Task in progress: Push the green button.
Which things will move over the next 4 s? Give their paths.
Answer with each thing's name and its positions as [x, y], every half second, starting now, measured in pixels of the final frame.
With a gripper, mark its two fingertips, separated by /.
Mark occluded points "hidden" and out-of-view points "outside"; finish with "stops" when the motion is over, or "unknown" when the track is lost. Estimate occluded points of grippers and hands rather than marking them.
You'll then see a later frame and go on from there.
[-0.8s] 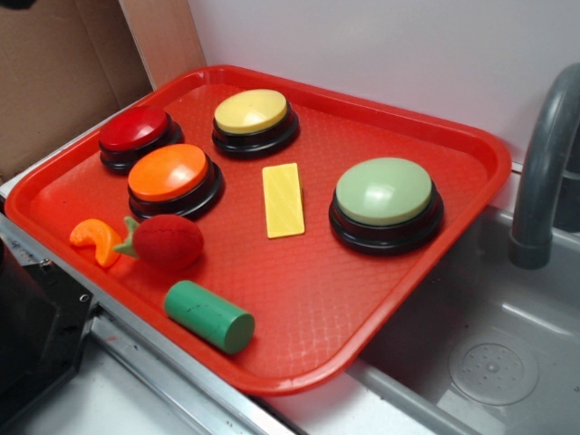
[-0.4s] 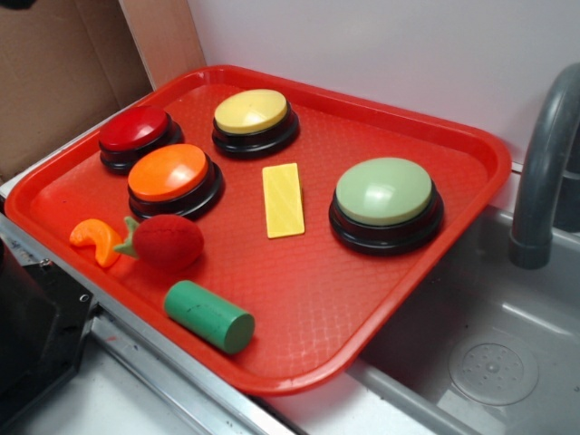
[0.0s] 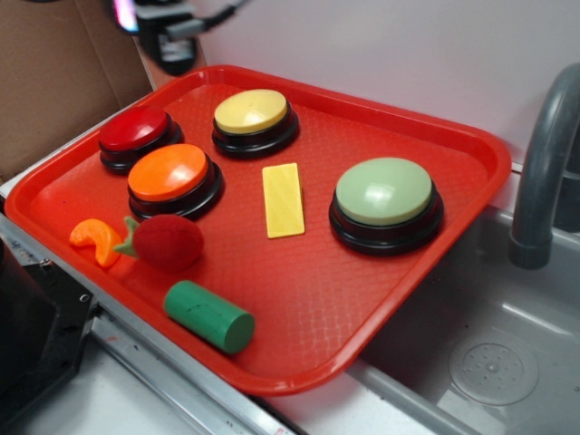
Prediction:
robot's right gripper: [145, 41]/[178, 71] [329, 98]/[369, 143] [352, 155]/[388, 198] [353, 169]/[386, 214] [335, 126]/[367, 172] [301, 96]/[340, 136] [290, 93]/[328, 130] [274, 70]/[307, 105] [266, 59]/[290, 98]

